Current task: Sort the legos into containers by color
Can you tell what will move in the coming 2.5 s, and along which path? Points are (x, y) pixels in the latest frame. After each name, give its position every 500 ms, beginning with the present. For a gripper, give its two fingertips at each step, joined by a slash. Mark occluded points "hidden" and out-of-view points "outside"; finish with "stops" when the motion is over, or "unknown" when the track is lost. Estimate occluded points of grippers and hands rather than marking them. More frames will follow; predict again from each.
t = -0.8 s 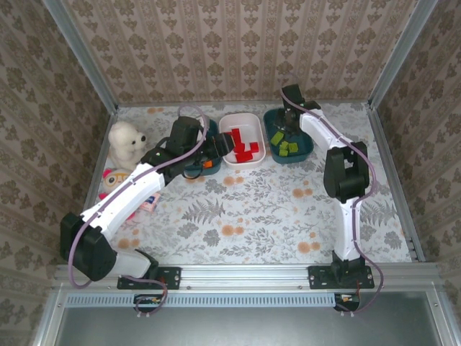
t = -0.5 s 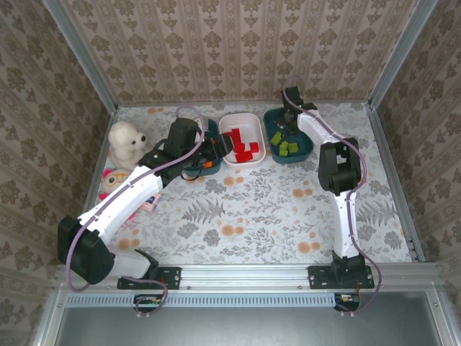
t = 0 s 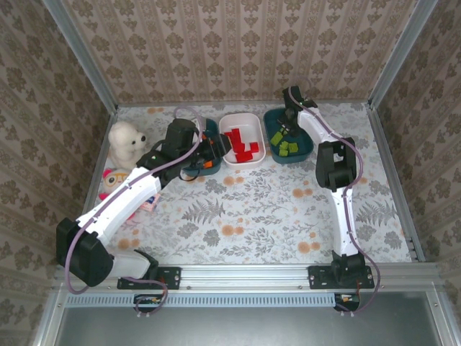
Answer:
robot's left gripper: (213, 149)/(228, 143) (209, 148)/(224, 142) (189, 157)/(204, 150) (166, 179)/(190, 170) (130, 191)/(157, 188) (136, 172)/(161, 169)
robot's right gripper: (283, 124)/(291, 131) (284, 113)/(295, 123) (280, 128)/(306, 137) (306, 170)/(335, 176) (313, 171)/(341, 172) (315, 160)/(340, 162)

